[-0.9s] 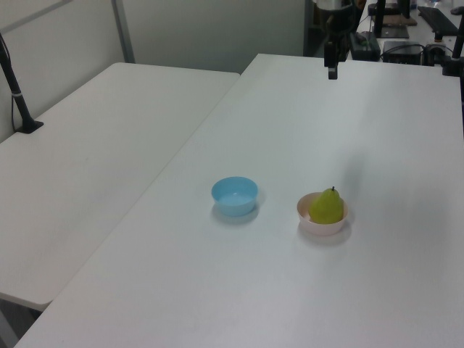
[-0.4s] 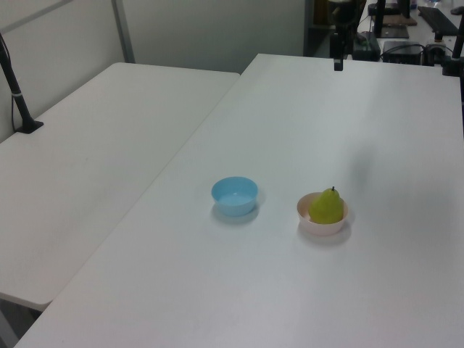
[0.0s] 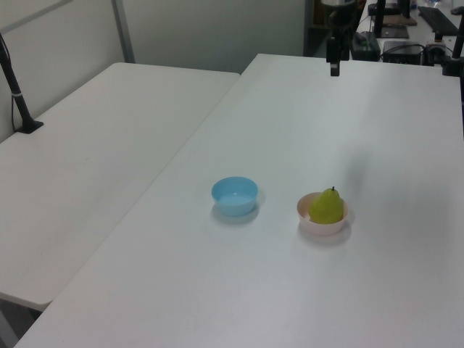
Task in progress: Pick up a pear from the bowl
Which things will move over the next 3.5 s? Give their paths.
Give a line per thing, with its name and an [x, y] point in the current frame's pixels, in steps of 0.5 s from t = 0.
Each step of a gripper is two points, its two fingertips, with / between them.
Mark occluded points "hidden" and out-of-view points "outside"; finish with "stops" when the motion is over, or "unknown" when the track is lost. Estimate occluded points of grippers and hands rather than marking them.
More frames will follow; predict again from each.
green pear: [326, 208] [326, 208] [326, 208] [326, 208] [327, 172] [332, 128] [332, 145] [328, 154]
gripper: [345, 61]/[336, 75] [324, 102]/[323, 121] [320, 170]/[328, 193] [322, 201]/[330, 221] [320, 188]/[326, 206] [331, 123]/[332, 137] [333, 141]/[333, 154] [325, 141]/[325, 159]

